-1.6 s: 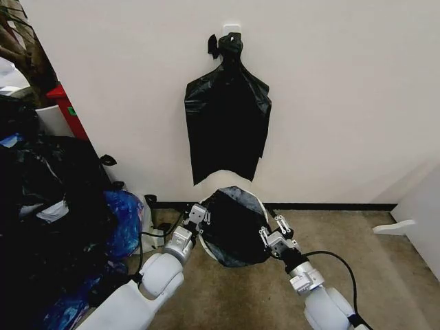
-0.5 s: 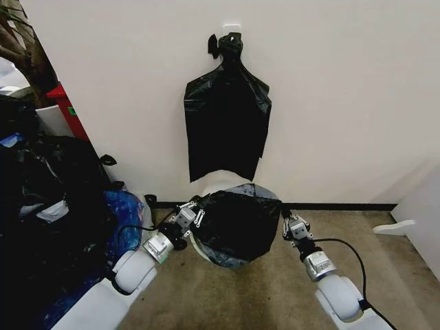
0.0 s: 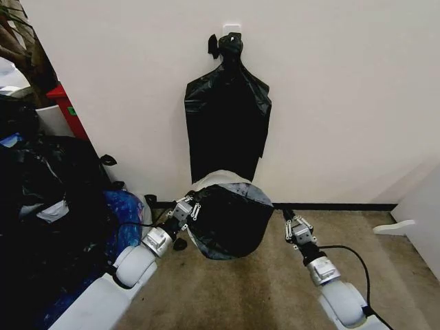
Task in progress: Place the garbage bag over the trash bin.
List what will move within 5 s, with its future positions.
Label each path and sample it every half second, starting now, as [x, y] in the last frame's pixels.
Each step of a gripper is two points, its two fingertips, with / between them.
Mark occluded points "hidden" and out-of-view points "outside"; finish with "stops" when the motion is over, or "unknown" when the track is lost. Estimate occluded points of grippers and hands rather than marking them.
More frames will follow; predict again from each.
black garbage bag: [229, 220] [228, 225] [228, 229] [231, 230] [230, 233] [234, 235] [237, 233] [235, 224] [226, 203] [227, 197] [227, 198]
white trash bin: [225, 212] [226, 214] [227, 216] [227, 218] [227, 219] [230, 222] [232, 223] [232, 221] [226, 208] stops
robot's left gripper: [203, 190]/[204, 190] [207, 193]/[208, 194] [208, 194]/[209, 195] [211, 197]/[212, 198] [212, 200]/[213, 201] [214, 201]/[215, 202] [225, 208]/[226, 209] [215, 195]/[216, 196] [196, 184]/[197, 184] stops
robot's right gripper: [283, 207]/[283, 207] [274, 201]/[260, 211] [274, 203]/[252, 223] [272, 201]/[254, 215] [262, 205]/[257, 209] [266, 206]/[266, 206] [275, 201]/[275, 201] [273, 214]/[273, 214] [285, 206]/[273, 208] [255, 227]/[236, 222] [247, 222]/[235, 219]

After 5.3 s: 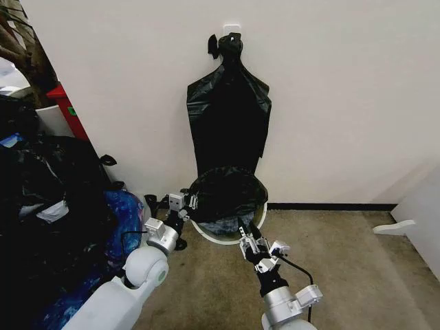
black garbage bag: [228, 199] [229, 200] [234, 202] [232, 205] [229, 207] [232, 208] [236, 208] [238, 211] [239, 214] [239, 203] [230, 206]
white trash bin: [228, 207] [230, 208] [232, 210] [232, 208] [233, 206] [235, 207] [238, 208] [239, 210] [240, 212] [240, 204] [232, 205]
robot's left gripper: [196, 184]/[198, 184] [197, 185]/[199, 185] [199, 185]/[200, 185] [199, 183]/[200, 183] [199, 184]/[201, 184] [199, 184]/[200, 184] [204, 188]/[205, 188] [208, 190]/[209, 191] [208, 190]/[209, 191] [201, 184]/[202, 185] [195, 184]/[196, 184]
robot's right gripper: [248, 221]/[240, 219] [249, 221]/[249, 221] [264, 225]/[264, 225] [257, 238]/[257, 238] [244, 241]/[244, 241] [257, 234]/[257, 234] [252, 235]/[252, 235] [231, 243]/[231, 243] [240, 238]/[240, 238] [270, 226]/[270, 226] [287, 224]/[274, 229]

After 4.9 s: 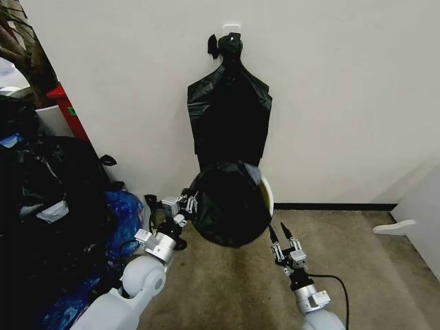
black garbage bag: [230, 204] [230, 214] [233, 217] [233, 218] [232, 217] [232, 218] [232, 219] [233, 220] [233, 220] [233, 219] [236, 218]
white trash bin: [232, 204] [233, 211] stops
robot's left gripper: [196, 184]/[197, 184] [200, 190]/[201, 191] [204, 192]/[205, 193] stops
robot's right gripper: [280, 225]/[271, 228] [311, 201]/[287, 205] [274, 205]/[254, 208] [276, 211]/[256, 213] [267, 211]/[257, 212] [270, 211]/[263, 211] [268, 212]/[261, 212] [265, 212]/[261, 212] [265, 211]/[265, 211] [267, 204]/[267, 204] [283, 202]/[283, 202]

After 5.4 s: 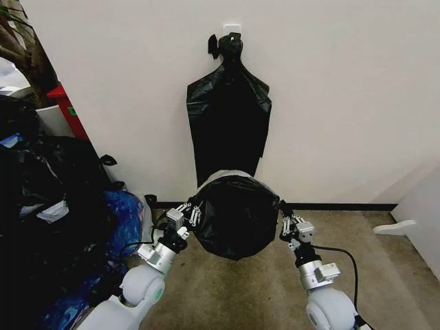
black garbage bag: [236, 217] [231, 214] [225, 212] [228, 217] [229, 218] [230, 217] [232, 216] [234, 214] [245, 215] [254, 225] [256, 233]
white trash bin: [234, 212] [231, 210] [228, 207] [229, 211] [230, 212] [231, 212] [232, 212] [234, 211] [243, 212] [251, 221] [254, 228]
robot's left gripper: [202, 192]/[203, 193] [196, 188]/[197, 188] [195, 187]/[196, 187] [198, 191]/[199, 191] [199, 193]/[200, 193] [201, 194]/[202, 195] [202, 194]/[203, 195] [201, 194]/[202, 194] [209, 193]/[210, 193] [219, 205]/[220, 205] [221, 211]/[222, 211]
robot's right gripper: [281, 202]/[281, 202] [274, 191]/[269, 190] [270, 199]/[257, 201] [265, 200]/[257, 201] [264, 199]/[264, 199] [275, 198]/[275, 198] [280, 197]/[277, 199] [310, 182]/[292, 179] [263, 212]/[244, 216] [252, 221]/[250, 221] [254, 217]/[254, 217]

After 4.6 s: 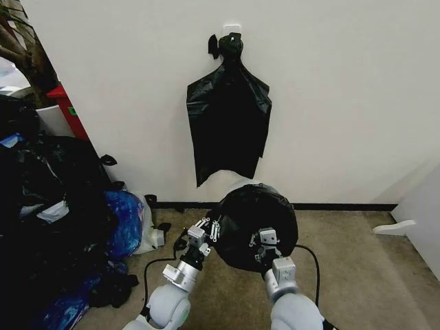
black garbage bag: [255, 228] [256, 234] [256, 237] [254, 234] [256, 234] [257, 230] [259, 231] [257, 233] stops
robot's right gripper: [254, 221]/[254, 221] [253, 218]/[253, 218] [262, 210]/[261, 210] [250, 214]/[250, 214] [246, 236]/[246, 236] [247, 212]/[247, 212] [259, 206]/[259, 206] [247, 208]/[247, 208] [250, 226]/[250, 226] [260, 217]/[260, 217] [250, 201]/[250, 201]

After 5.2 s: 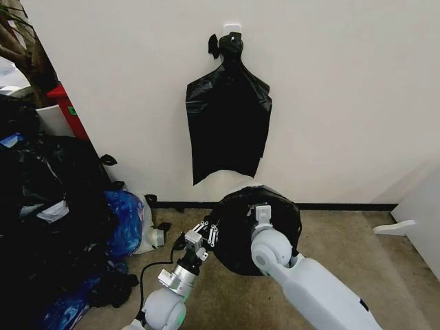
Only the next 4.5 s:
black garbage bag: [255, 230] [254, 232] [254, 232] [250, 228] [241, 217] [224, 209] [211, 202] [209, 201] [215, 208] [224, 218]
white trash bin: [254, 226] [253, 228] [252, 228] [249, 224] [240, 215] [226, 209] [217, 206] [215, 204] [219, 209] [225, 214]
robot's left gripper: [219, 209]/[220, 209] [218, 209]/[219, 210] [217, 210]/[218, 211] [214, 205]/[215, 206] [206, 199]/[207, 199] [195, 207]/[196, 207] [178, 211]/[179, 210] [180, 212]/[181, 211] [184, 210]/[184, 209] [188, 202]/[189, 202]
robot's right gripper: [242, 202]/[242, 202] [253, 223]/[253, 223] [246, 202]/[246, 202] [257, 217]/[257, 217] [242, 197]/[229, 203] [267, 190]/[231, 199] [275, 212]/[243, 213] [261, 222]/[233, 227] [271, 211]/[242, 218] [290, 175]/[265, 184]

